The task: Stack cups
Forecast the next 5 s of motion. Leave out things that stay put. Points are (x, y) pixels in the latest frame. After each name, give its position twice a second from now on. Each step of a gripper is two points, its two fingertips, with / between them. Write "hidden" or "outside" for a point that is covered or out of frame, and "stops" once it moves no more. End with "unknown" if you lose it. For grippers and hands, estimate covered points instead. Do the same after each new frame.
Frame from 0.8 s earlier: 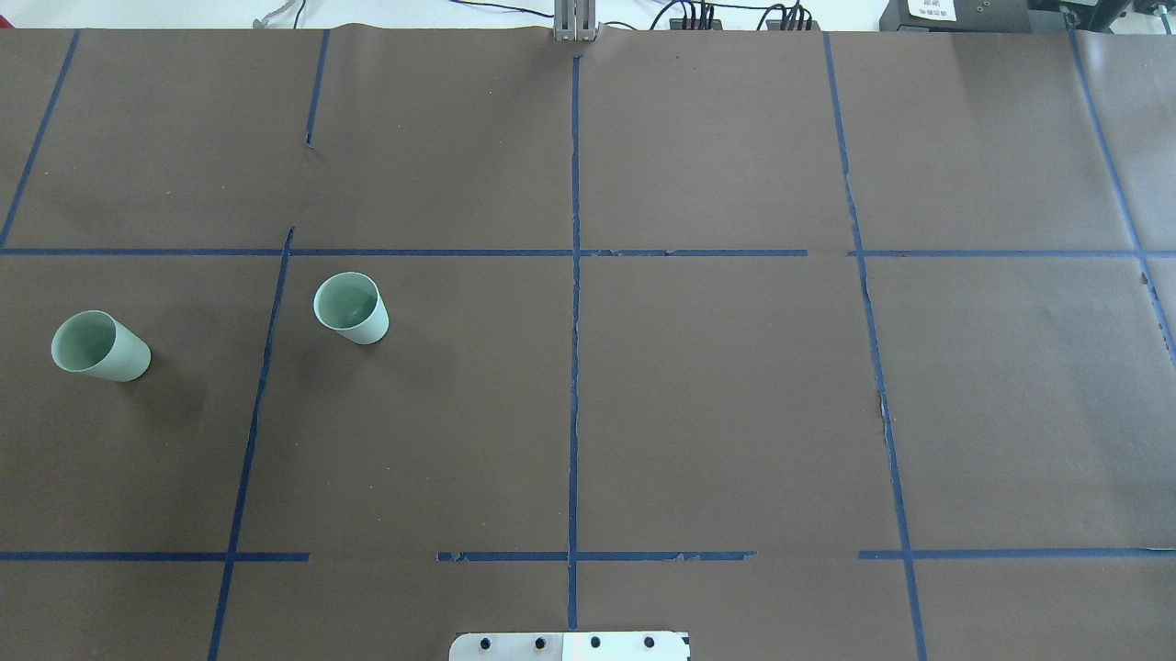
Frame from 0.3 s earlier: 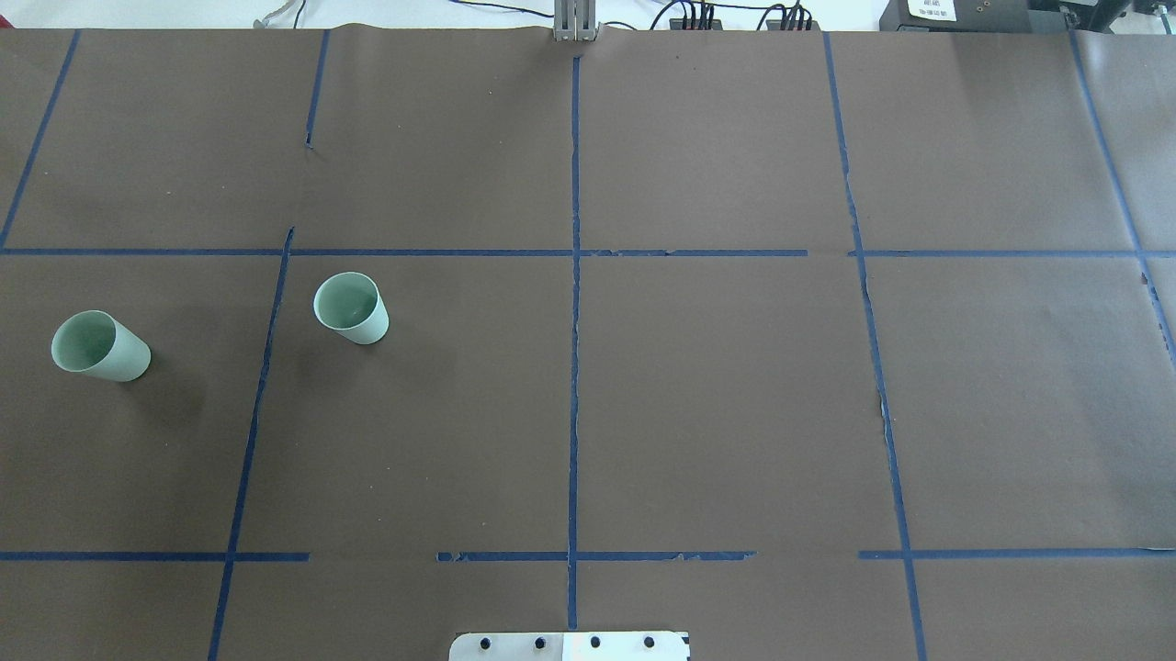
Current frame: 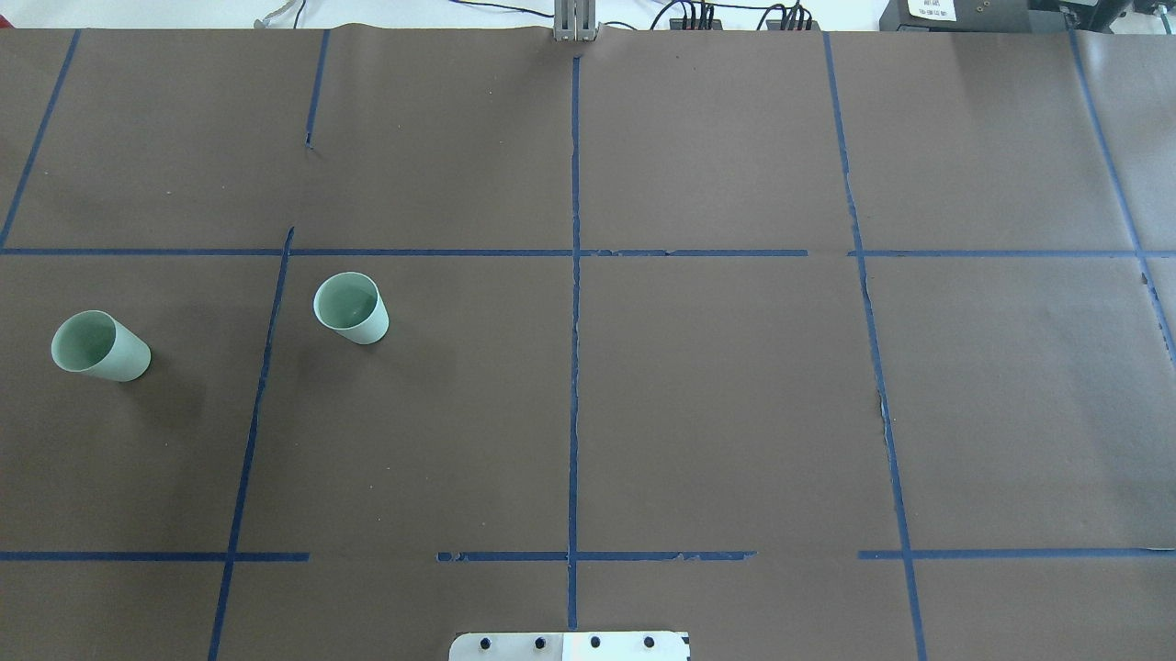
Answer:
pale green cup: (99, 345) (99, 345) (99, 345) (99, 345) (99, 345) (99, 346) (97, 349) (109, 345) (172, 309) (235, 273) (316, 260)
robot's left gripper: outside outside outside outside/(12, 291) outside/(36, 324) outside/(62, 343) (14, 356)/(67, 351) (50, 349)/(52, 349) (75, 322)/(77, 321) (160, 278)/(162, 277) (279, 276)/(281, 275)

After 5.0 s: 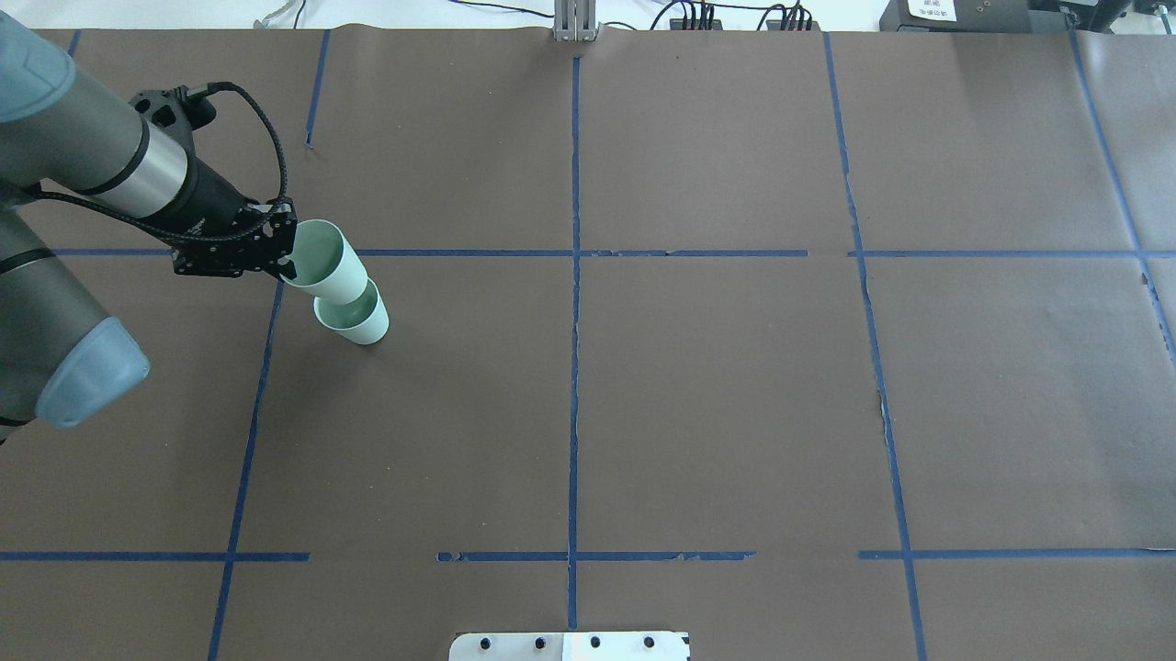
pale green cup: (322, 261) (331, 263) (332, 267) (338, 281) (347, 303) stops
robot's left gripper: (281, 276)/(283, 275) (292, 279)/(294, 279) (293, 282)/(295, 281) (292, 286)/(298, 284) (272, 291)/(313, 277) (178, 256)/(245, 252) outside outside outside stops

